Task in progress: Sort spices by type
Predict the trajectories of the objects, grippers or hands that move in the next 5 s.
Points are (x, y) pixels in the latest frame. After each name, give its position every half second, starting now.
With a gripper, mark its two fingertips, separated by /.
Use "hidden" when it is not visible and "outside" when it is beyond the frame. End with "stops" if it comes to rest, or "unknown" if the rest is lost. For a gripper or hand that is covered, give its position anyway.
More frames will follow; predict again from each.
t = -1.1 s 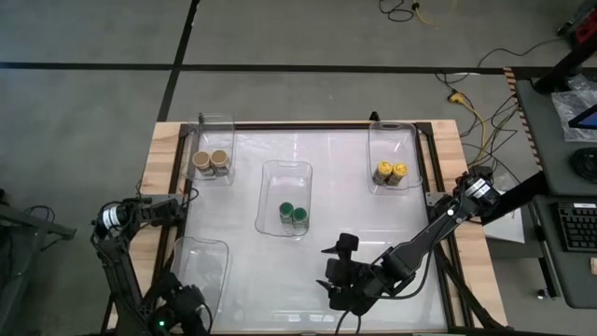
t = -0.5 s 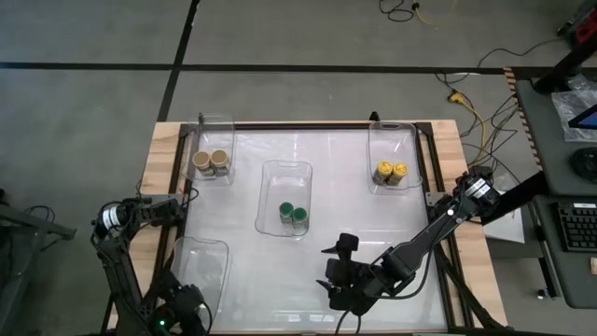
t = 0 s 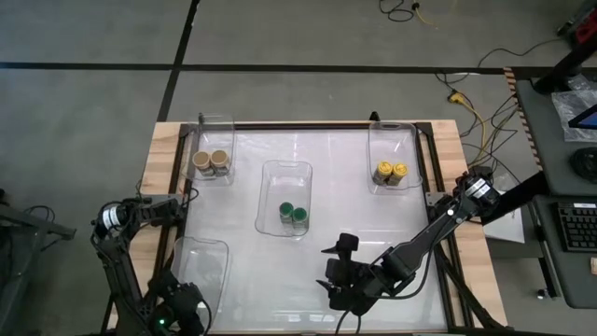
robot's left gripper: (186, 286)/(196, 303) (184, 284)/(193, 301) (216, 278)/(222, 299) (259, 283)/(259, 287) (267, 237)/(267, 237) (260, 203)/(260, 203) (258, 193)/(258, 193) (250, 182)/(250, 182) (241, 181)/(241, 181) (238, 178)/(238, 178) (237, 183)/(237, 183)
robot's right gripper: (317, 279)/(322, 252) (317, 279)/(322, 252) (303, 288)/(305, 261) (276, 287)/(273, 262) (280, 250)/(280, 226) (316, 209)/(321, 185) (350, 196)/(351, 171) (369, 187)/(369, 173) (382, 179)/(382, 179) (378, 191)/(378, 191) (374, 196)/(374, 196)

